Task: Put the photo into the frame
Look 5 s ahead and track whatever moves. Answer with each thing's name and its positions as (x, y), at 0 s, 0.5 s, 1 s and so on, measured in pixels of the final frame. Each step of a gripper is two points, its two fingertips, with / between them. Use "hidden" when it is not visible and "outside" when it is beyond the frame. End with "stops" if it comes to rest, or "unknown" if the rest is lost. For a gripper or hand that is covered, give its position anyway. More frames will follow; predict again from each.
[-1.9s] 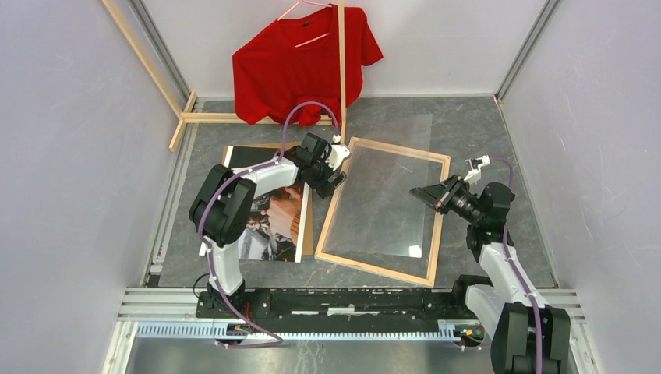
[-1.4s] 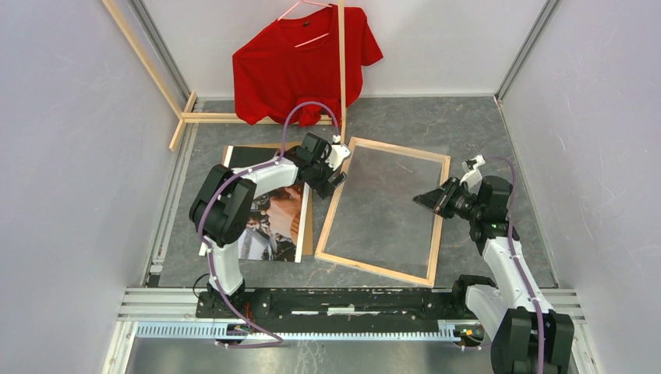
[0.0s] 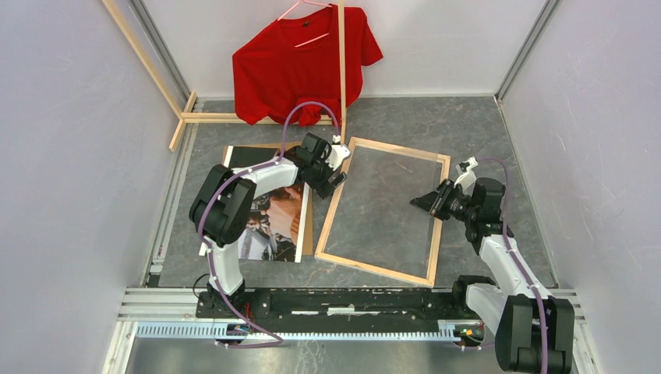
robot's right gripper: (410, 201)/(411, 202) (407, 202)/(408, 202) (404, 207)/(411, 210) (411, 212)/(425, 216) (414, 214)/(428, 219) (414, 212)/(423, 214) (414, 201)/(414, 201) (411, 205)/(411, 205) (411, 202)/(411, 202) (411, 203)/(411, 203) (411, 195)/(411, 195)

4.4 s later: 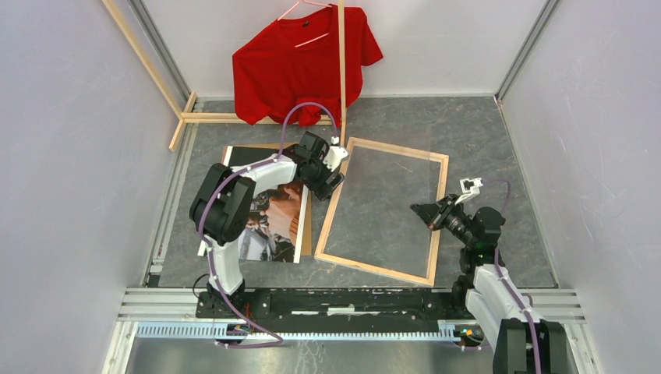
robot's right gripper: (410, 205)/(410, 205) (411, 196)/(411, 196) (410, 195)/(410, 195) (410, 194)/(410, 194) (412, 192)/(412, 192) (409, 195)/(409, 195) (410, 208)/(410, 208) (414, 212)/(414, 212) (417, 212)/(417, 212) (419, 212)/(419, 212) (420, 196)/(420, 196)

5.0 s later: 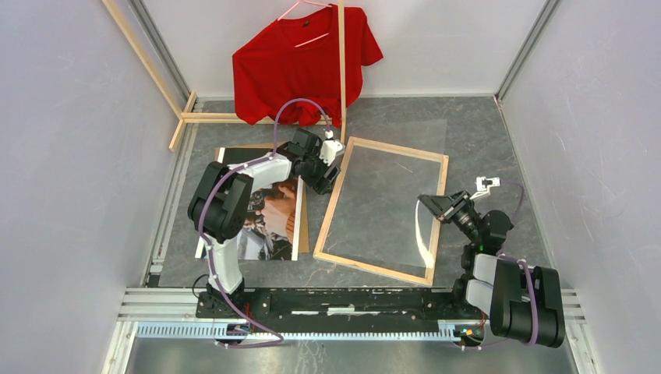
clear plastic sheet: (390, 194) (388, 198) (388, 194) (384, 198) (383, 206) (383, 206) (386, 202) (386, 191) (386, 197) (385, 198) (383, 190)
robot's left gripper: (318, 177)/(331, 191) (318, 178)/(330, 190) (313, 179)/(328, 193) (307, 179)/(324, 196) (303, 178)/(321, 195) (302, 182)/(319, 199) (302, 185)/(318, 201) (303, 184)/(319, 199) (291, 165)/(309, 178) (293, 178)/(310, 191) (294, 173)/(309, 185)
robot's right gripper: (420, 196)/(420, 196) (418, 193)/(418, 193) (419, 191)/(419, 191) (409, 198)/(409, 198) (407, 201)/(414, 206) (415, 196)/(424, 201) (417, 189)/(421, 192) (420, 179)/(420, 179) (420, 174)/(420, 174) (419, 194)/(419, 194) (411, 175)/(411, 175)

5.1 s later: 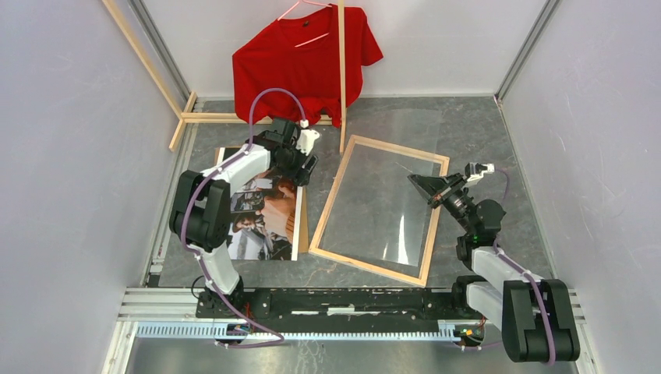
clear plastic sheet: (382, 189) (380, 194) (379, 201) (381, 205) (383, 208) (383, 208) (383, 208) (383, 208) (384, 202) stops
robot's left gripper: (292, 171)/(307, 182) (286, 168)/(301, 178) (287, 173)/(302, 183) (294, 177)/(308, 187) (299, 180)/(313, 192) (301, 181)/(315, 193) (303, 182)/(316, 194) (303, 182)/(316, 194) (308, 186)/(321, 197) stops
robot's right gripper: (409, 175)/(409, 175) (405, 183)/(405, 183) (406, 189)/(406, 189) (415, 196)/(415, 196) (413, 202)/(413, 202) (414, 200)/(414, 200) (416, 201)/(416, 201) (418, 203)/(418, 203) (418, 192)/(418, 192) stops

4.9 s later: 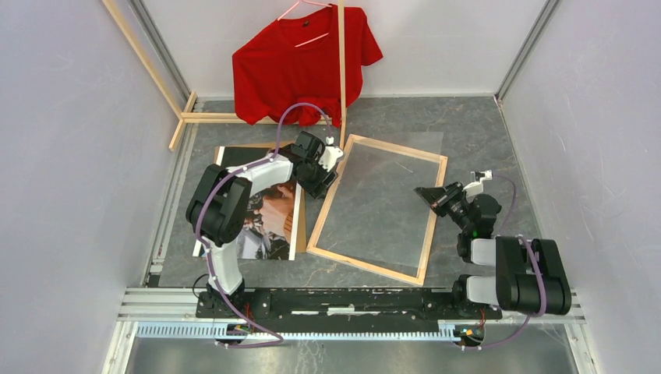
wooden picture frame: (381, 208) (380, 210) (380, 210) (380, 210) (381, 210) (381, 210) (381, 210) (381, 210) (385, 207) (401, 199) (426, 187)
clear plastic sheet: (382, 198) (380, 209) (378, 204) (377, 195) (377, 189) (380, 179) (380, 191) (381, 204) (385, 207) (401, 199) (426, 187)
robot's left gripper: (314, 185)/(325, 196) (314, 185)/(325, 197) (316, 187)/(325, 196) (317, 187)/(325, 196) (313, 188)/(324, 200) (304, 172)/(319, 193) (288, 196)/(301, 218) (293, 198)/(305, 219) (309, 200)/(318, 221) (337, 221)/(340, 244) (376, 224)/(375, 247)
robot's right gripper: (416, 189)/(416, 189) (416, 202)/(416, 202) (407, 193)/(407, 193) (402, 184)/(402, 184) (400, 172)/(400, 172) (405, 163)/(405, 163) (412, 202)/(415, 208) (430, 200)/(445, 208) (427, 201)/(439, 209) (438, 176)/(449, 186) (459, 157)/(473, 167)

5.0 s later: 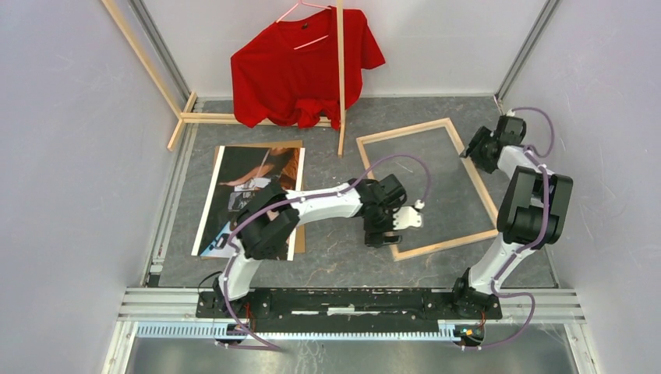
wooden picture frame: (427, 187) (437, 185) (437, 185) (441, 192) (458, 203) (461, 205) (461, 205) (461, 205) (458, 202) (447, 195) (431, 192)
clear plastic sheet: (427, 187) (437, 185) (437, 185) (441, 192) (458, 203) (461, 205) (461, 205) (461, 205) (458, 202) (447, 195) (431, 192)
robot's left gripper: (379, 224)/(379, 247) (343, 176)/(350, 197) (285, 164)/(300, 181) (279, 169)/(294, 186) (278, 163)/(295, 180) (315, 158)/(329, 175) (358, 151)/(373, 167) (368, 157)/(383, 173) (373, 158)/(388, 173) (365, 166)/(376, 178) (353, 191)/(360, 203)
robot's right gripper: (461, 155)/(475, 164) (445, 132)/(468, 143) (368, 120)/(384, 120) (357, 139)/(371, 137) (349, 189)/(362, 185) (411, 163)/(435, 167) (483, 219)/(507, 241) (501, 232)/(520, 257) (501, 239)/(514, 265) (492, 218)/(506, 237) (480, 210)/(496, 227)

